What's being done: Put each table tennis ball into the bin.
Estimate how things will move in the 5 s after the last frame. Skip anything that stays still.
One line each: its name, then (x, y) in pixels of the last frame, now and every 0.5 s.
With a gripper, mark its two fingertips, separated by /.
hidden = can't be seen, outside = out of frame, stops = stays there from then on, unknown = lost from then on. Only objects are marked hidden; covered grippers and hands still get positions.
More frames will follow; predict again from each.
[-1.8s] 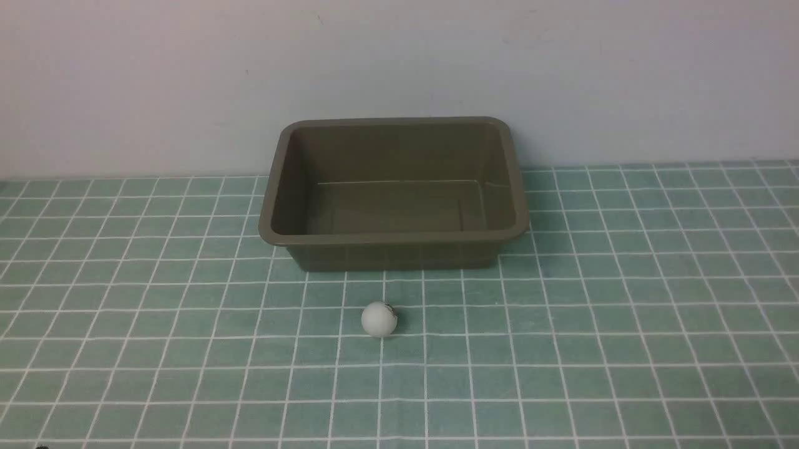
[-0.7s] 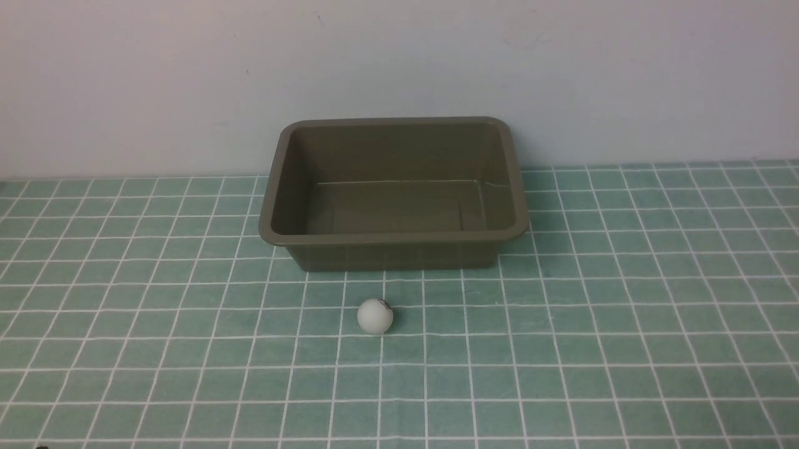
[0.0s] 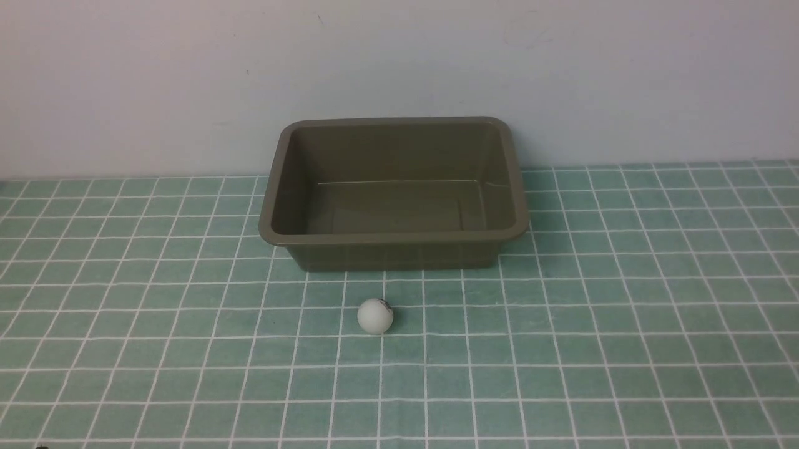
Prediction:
robot's right gripper: outside outside outside (665, 266)/(690, 246) (511, 229)/(527, 205) (386, 304)/(406, 279) (362, 300)/(389, 282) (351, 320)/(376, 301) (351, 329)/(376, 311) (347, 317)/(371, 297) (344, 312)/(369, 292)

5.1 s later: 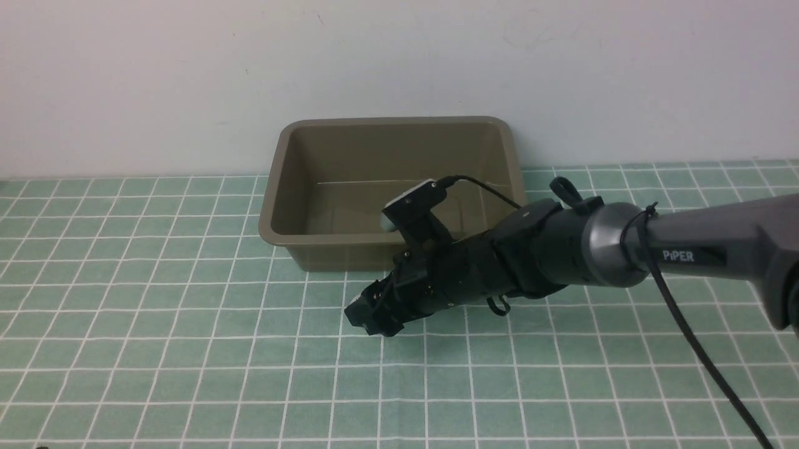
white table tennis ball: (368, 312) (368, 311) (368, 311) (367, 308) (359, 296) (348, 276) (364, 236) (430, 185) (427, 188) (408, 204) (396, 205)
robot's right gripper: (345, 311)/(370, 291) (344, 312)/(368, 292) (345, 311)/(366, 294) (347, 310)/(365, 296) (348, 304)/(366, 289) (330, 265)/(347, 249) (333, 244)/(351, 226) (423, 164)/(444, 153) (430, 164)/(468, 146) outside outside

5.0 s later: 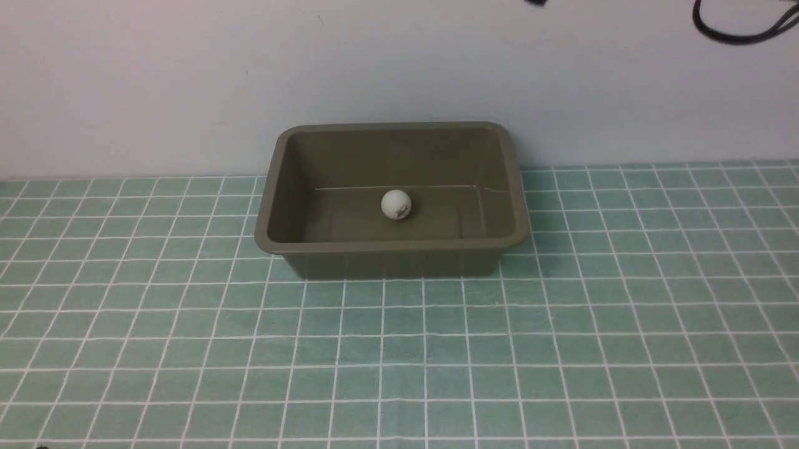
white table tennis ball: (396, 205) (402, 197) (412, 212) (413, 221) (411, 224) (407, 220) stops
robot's right gripper: outside (577, 132)/(613, 101) outside outside outside outside outside outside (797, 317)/outside outside outside

